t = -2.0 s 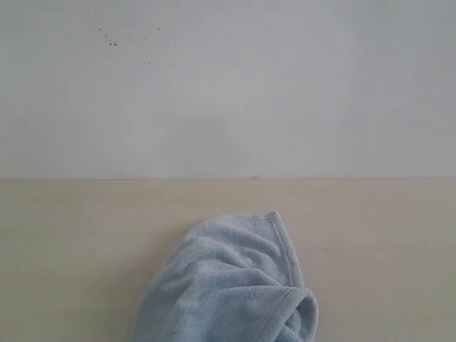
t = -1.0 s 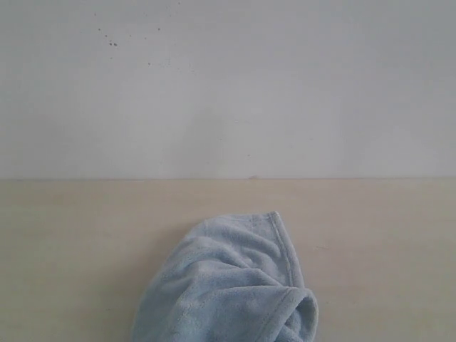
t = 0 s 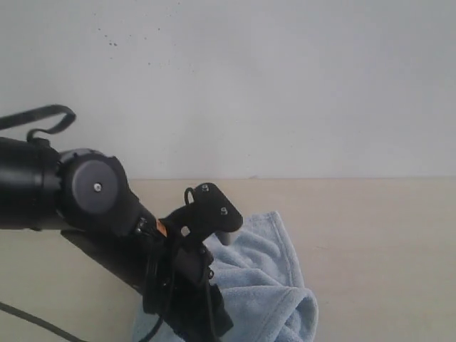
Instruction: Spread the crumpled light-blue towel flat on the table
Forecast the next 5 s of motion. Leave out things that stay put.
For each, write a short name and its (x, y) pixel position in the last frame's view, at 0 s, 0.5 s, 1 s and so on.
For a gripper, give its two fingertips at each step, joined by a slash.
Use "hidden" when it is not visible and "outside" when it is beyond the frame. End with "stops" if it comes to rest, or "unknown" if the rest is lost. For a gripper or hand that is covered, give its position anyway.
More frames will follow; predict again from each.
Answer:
light-blue towel: (229, 289) (230, 289) (231, 289) (230, 287) (134, 265) (107, 272) (111, 276) (109, 275) (100, 269) (94, 282) (93, 291)
robot's left gripper: (217, 307)/(230, 331) outside outside (197, 303)/(198, 307) (75, 127)/(78, 131) (92, 141)/(96, 144) (67, 172)/(70, 175) (76, 164)/(79, 167) (53, 151)/(56, 154) (18, 176)/(22, 179) outside/(3, 198)
robot's right gripper: outside outside outside outside outside outside outside outside (282, 281)/(282, 281) (285, 241)/(285, 241) (290, 290)/(290, 290)

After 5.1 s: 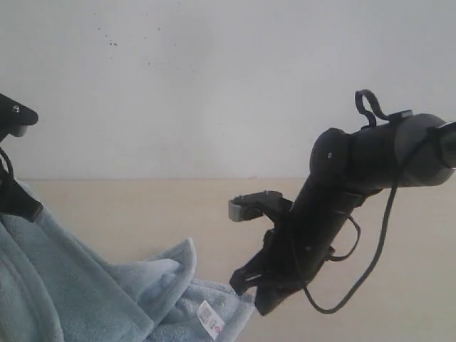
light-blue towel: (93, 292) (93, 292) (93, 292) (107, 293) (189, 298) (152, 304) (146, 296) (153, 314) (162, 317) stops
robot's left gripper: outside (8, 204)/(12, 205) (14, 202)/(18, 203) (11, 207)/(14, 209) outside outside/(22, 243) outside/(9, 220) (15, 248)/(41, 296) (91, 243)/(118, 295) (198, 311)/outside (224, 327)/outside
robot's right gripper: (258, 312)/(258, 312) (240, 312)/(267, 300) (216, 312)/(243, 297) (218, 296)/(219, 295) (380, 282)/(381, 280) outside outside outside outside outside outside

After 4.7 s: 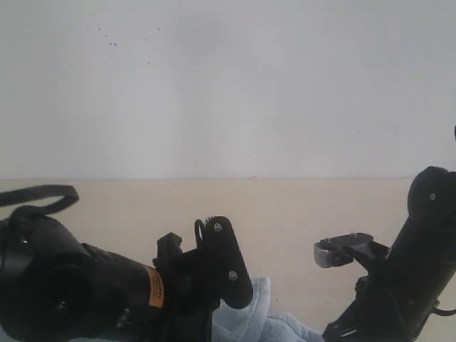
light-blue towel: (164, 317) (165, 317) (164, 316) (138, 299) (137, 283) (220, 275) (253, 280) (224, 298) (220, 302) (217, 305) (217, 305)
robot's left gripper: (222, 301)/outside (221, 335)/outside (192, 336)/(195, 341) (158, 258)/(161, 262) outside outside outside outside/(0, 239) outside/(20, 257) outside/(25, 265) outside
robot's right gripper: outside outside outside outside (403, 341)/(405, 341) (443, 189)/(446, 188) outside (427, 228)/(428, 227) (406, 223)/(446, 209) (429, 192)/outside outside

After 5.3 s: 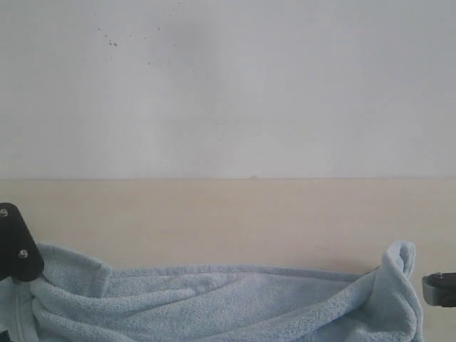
robot's left gripper: outside outside/(23, 341) outside outside outside/(26, 339) outside outside (1, 283)/(32, 341) outside (20, 304)/outside outside

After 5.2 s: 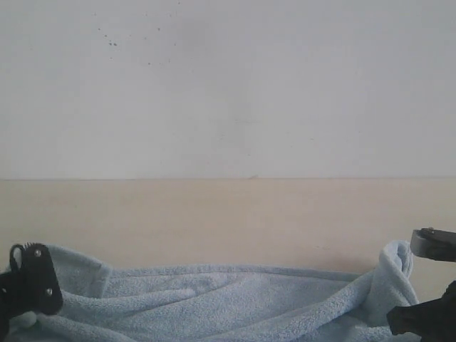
light-blue towel: (219, 305) (232, 266) (246, 228) (236, 243) (227, 258) (217, 274) (219, 287) (221, 293) stops
robot's left gripper: outside outside outside outside outside outside outside outside outside outside (52, 248)/(55, 249)
robot's right gripper: outside (422, 273)/(426, 274) outside outside (420, 46)/(424, 46) (450, 255)/(455, 255) outside outside outside outside (428, 252)/(430, 252)

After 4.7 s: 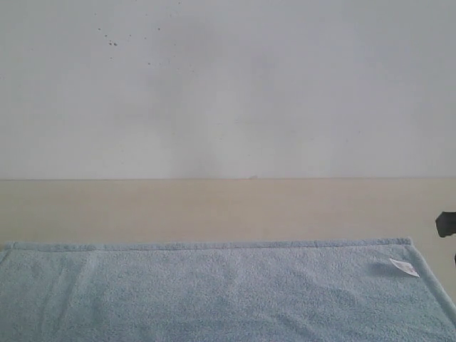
light-blue towel: (221, 294) (221, 294) (221, 293) (224, 291) (225, 291) (229, 290) (247, 286) (256, 285) (252, 286) stops
robot's left gripper: outside (79, 233)/(82, 234) (126, 230)/(128, 231) (126, 230)/(128, 230) (134, 240)/(136, 241) (136, 240)/(139, 241) (136, 240)/(139, 241) (146, 288)/(147, 290) outside outside outside
robot's right gripper: (455, 266)/outside (401, 241)/(401, 241) (397, 249)/(397, 249) (430, 229)/(430, 229) (399, 206)/(399, 206) (389, 239)/(389, 239) (420, 234)/(420, 234) (433, 179)/(433, 179) (418, 154)/(418, 154) (384, 186)/(384, 186) (375, 195)/(375, 195)

